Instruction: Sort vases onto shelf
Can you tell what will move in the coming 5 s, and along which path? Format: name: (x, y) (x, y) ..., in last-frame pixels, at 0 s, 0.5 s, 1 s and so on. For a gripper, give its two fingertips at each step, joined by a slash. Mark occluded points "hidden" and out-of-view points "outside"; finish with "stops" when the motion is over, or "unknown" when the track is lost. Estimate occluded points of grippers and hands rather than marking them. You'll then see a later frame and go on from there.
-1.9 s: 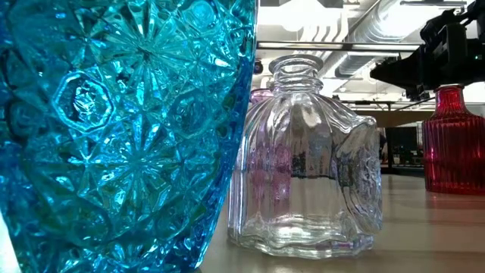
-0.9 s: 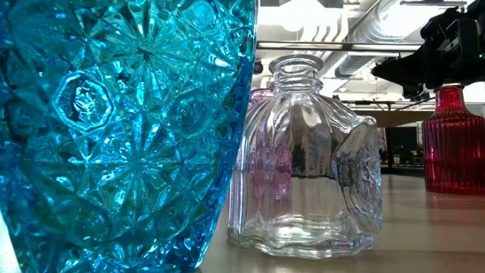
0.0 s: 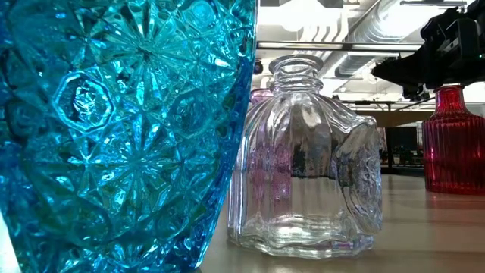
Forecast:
robot's right gripper: (372, 74)/(372, 74) (371, 70)/(371, 70) (369, 71)/(369, 71) (369, 71)/(369, 72) (376, 53)/(374, 62) (378, 41)/(378, 53) (404, 59)/(411, 71) (437, 69)/(446, 80) (442, 81)/(452, 91) (443, 97)/(454, 104) (448, 102)/(454, 106)

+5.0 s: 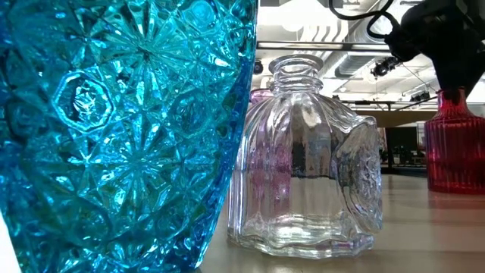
red ribbed glass vase: (457, 143) (458, 143) (465, 143) (453, 105) (423, 74) (387, 57) (368, 63) (360, 71) (367, 80) (368, 85) (364, 87)
robot's right gripper: (448, 102)/(454, 106) (453, 104)/(454, 104) (460, 102)/(460, 102) (451, 65)/(451, 65) (427, 37)/(427, 37) (395, 30)/(395, 30) (376, 41)/(376, 41) (362, 46)/(362, 46) (372, 60)/(372, 60) (374, 61)/(374, 61) (370, 64)/(370, 64)

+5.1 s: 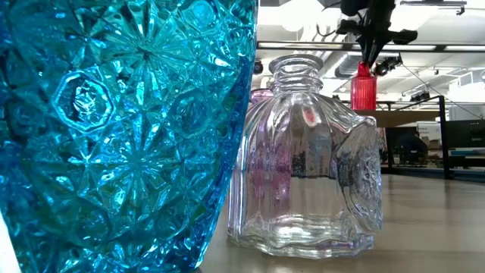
red ribbed glass vase: (364, 88) (364, 89) (359, 92) (356, 92) (355, 93) (353, 93) stops
robot's right gripper: (367, 67)/(367, 67) (365, 71)/(366, 71) (361, 74)/(362, 74) (359, 76)/(360, 76) (357, 75)/(359, 75) (354, 77)/(355, 77) (352, 79)/(353, 79) (352, 79)/(353, 79) (351, 79)/(355, 80) (349, 78)/(357, 80) (348, 69)/(356, 71)

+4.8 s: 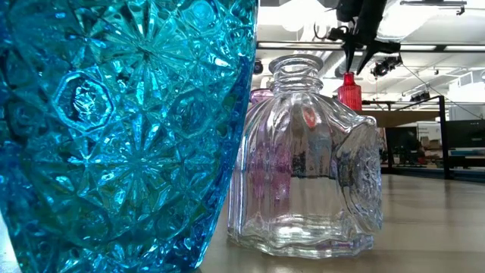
robot's right gripper: (348, 73)/(356, 74) (350, 61)/(357, 63) (331, 45)/(338, 49) (312, 27)/(318, 32) (287, 37)/(292, 43) (267, 57)/(273, 63) (249, 78)/(255, 84) (245, 97)/(252, 101) (244, 116)/(251, 119) (241, 114)/(248, 118) (239, 121)/(246, 125)

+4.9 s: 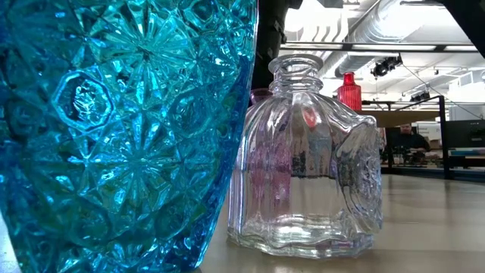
small clear glass vase: hidden hidden hidden hidden hidden (269, 83) (288, 67) (298, 71) (307, 81) (312, 87) (311, 91)
robot's right gripper: (239, 121)/(246, 125) (241, 122)/(245, 124) (242, 122)/(242, 122) (240, 118)/(241, 118) (255, 90)/(255, 91) (280, 64)/(280, 64) (299, 50)/(299, 50) (305, 55)/(306, 55) (314, 66)/(314, 66) (319, 69)/(319, 69) (318, 76)/(318, 76)

